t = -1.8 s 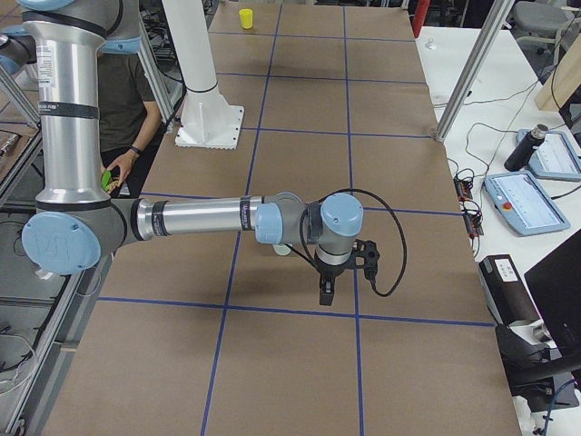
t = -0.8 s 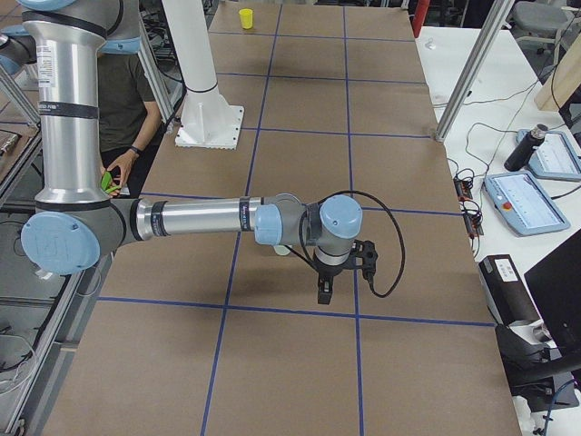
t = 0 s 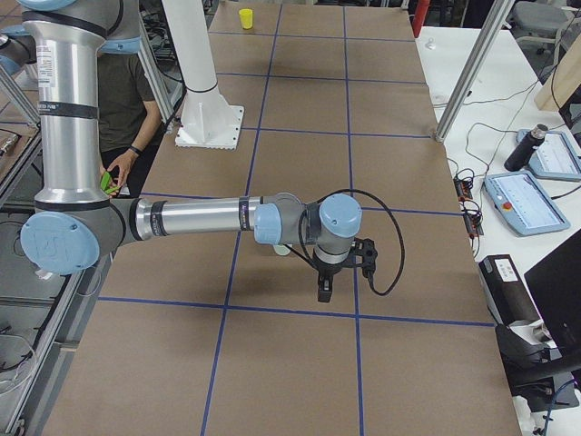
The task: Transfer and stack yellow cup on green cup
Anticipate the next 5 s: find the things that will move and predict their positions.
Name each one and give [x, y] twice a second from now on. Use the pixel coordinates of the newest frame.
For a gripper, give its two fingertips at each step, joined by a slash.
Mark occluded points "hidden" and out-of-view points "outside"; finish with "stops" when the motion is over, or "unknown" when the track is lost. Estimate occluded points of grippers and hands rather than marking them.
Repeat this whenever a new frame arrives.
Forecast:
robot's left gripper: outside outside/[319, 1] outside/[319, 3] [320, 1]/[318, 7] [313, 12]/[316, 18] [303, 11]/[311, 17] [299, 13]/[308, 20] [301, 12]/[312, 19] [298, 10]/[311, 17] [291, 11]/[305, 16] [277, 13]/[291, 15]
robot's right gripper: [323, 265]/[322, 296] [324, 255]/[324, 285] [326, 248]/[330, 278] [325, 245]/[332, 273] [323, 240]/[329, 268] [320, 239]/[326, 267] [320, 239]/[326, 266] [321, 239]/[328, 266] [321, 239]/[328, 265] [323, 238]/[331, 263] [325, 238]/[334, 263]

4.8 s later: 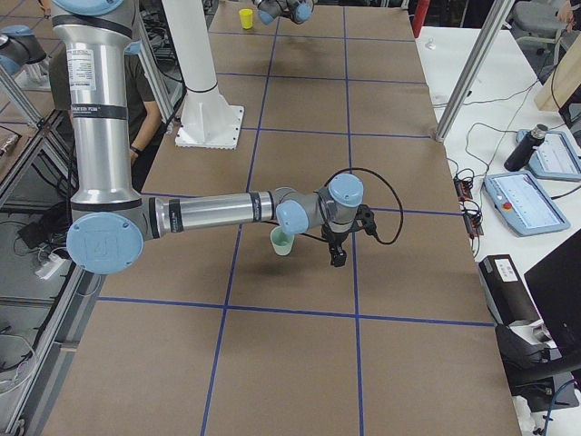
robot's left gripper: [283, 11]/[297, 14] [265, 17]/[278, 16] [252, 17]/[265, 16] [243, 22]/[255, 21] [240, 15]/[253, 14] [239, 17]/[252, 15] [237, 18]/[249, 16] [237, 15]/[246, 14] [238, 8]/[248, 8] outside/[259, 1] outside/[277, 2]

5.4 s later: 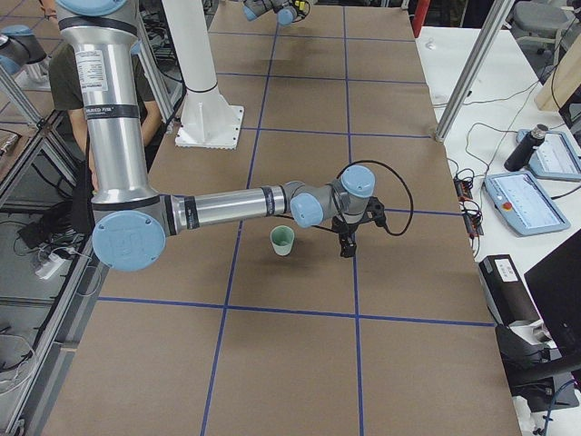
yellow cup: [299, 10] [334, 26] [369, 43] [372, 60] [367, 78] [362, 96] hidden hidden hidden [322, 114] [319, 114]
robot's left gripper: [293, 4]/[303, 9] [335, 26]/[343, 32] [368, 42]/[375, 48] [385, 59]/[387, 67] [379, 80]/[377, 88] [366, 101]/[361, 107] [353, 108]/[345, 113] [341, 106]/[330, 113] [333, 107]/[322, 113] [331, 107]/[319, 113] [321, 112]/[309, 118]
robot's right gripper: [335, 230]/[343, 254] [336, 229]/[345, 253] [337, 228]/[346, 252] [341, 225]/[349, 249] [351, 211]/[360, 235] [360, 172]/[365, 194] [354, 137]/[358, 158] [339, 118]/[344, 138] [326, 107]/[331, 126] [325, 104]/[329, 122] [321, 103]/[325, 121]

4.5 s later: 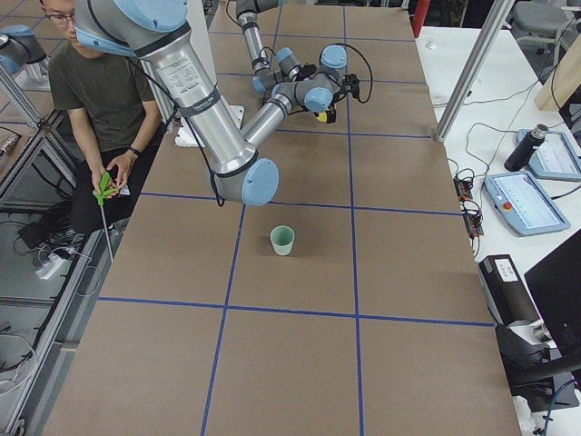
yellow cup: [322, 114] [318, 114] [314, 115] [311, 115] [311, 113] [311, 110] [315, 130] [320, 155] [315, 184] [291, 215] [289, 220]
robot's left gripper: [330, 107]/[319, 114] [321, 112]/[309, 118] [319, 111]/[307, 117] [320, 110]/[307, 116] [320, 110]/[307, 116] [321, 106]/[306, 113] [321, 101]/[305, 109] [322, 101]/[306, 108] [325, 100]/[311, 107] stops
robot's right gripper: [325, 103]/[329, 122] [320, 103]/[324, 121] [317, 106]/[320, 122] [315, 109]/[317, 120] [314, 112]/[315, 117] [314, 110]/[314, 112] [318, 112]/[318, 113] [333, 148]/[333, 148] [307, 193]/[307, 194] [286, 219]/[286, 219] [284, 225]/[283, 226]

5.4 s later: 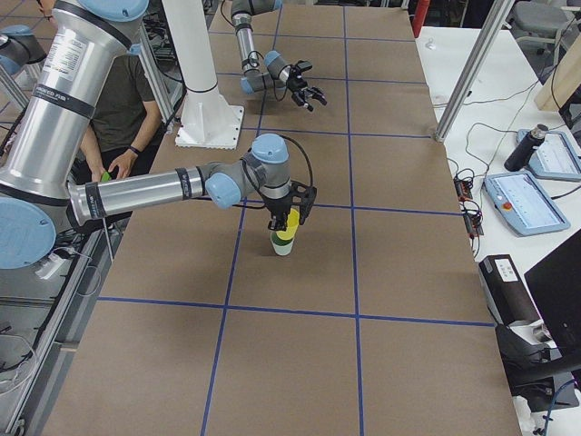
yellow cup: [288, 224] [286, 229] [284, 233] [282, 238] stops
robot's left gripper: [325, 102]/[313, 108] [325, 102]/[313, 108] [325, 102]/[313, 108] [344, 98]/[336, 105] [377, 77]/[373, 88] [387, 42]/[385, 52] [379, 17]/[378, 23] [369, 2]/[367, 7] outside outside outside
robot's right gripper: [284, 229]/[283, 230] [283, 231]/[283, 232] [285, 227]/[280, 238] [303, 211]/[294, 234] [331, 210]/[323, 233] [352, 219]/[347, 244] [357, 231]/[355, 258] [354, 239]/[354, 267] [351, 243]/[352, 271] [343, 251]/[345, 280] [340, 254]/[341, 284]

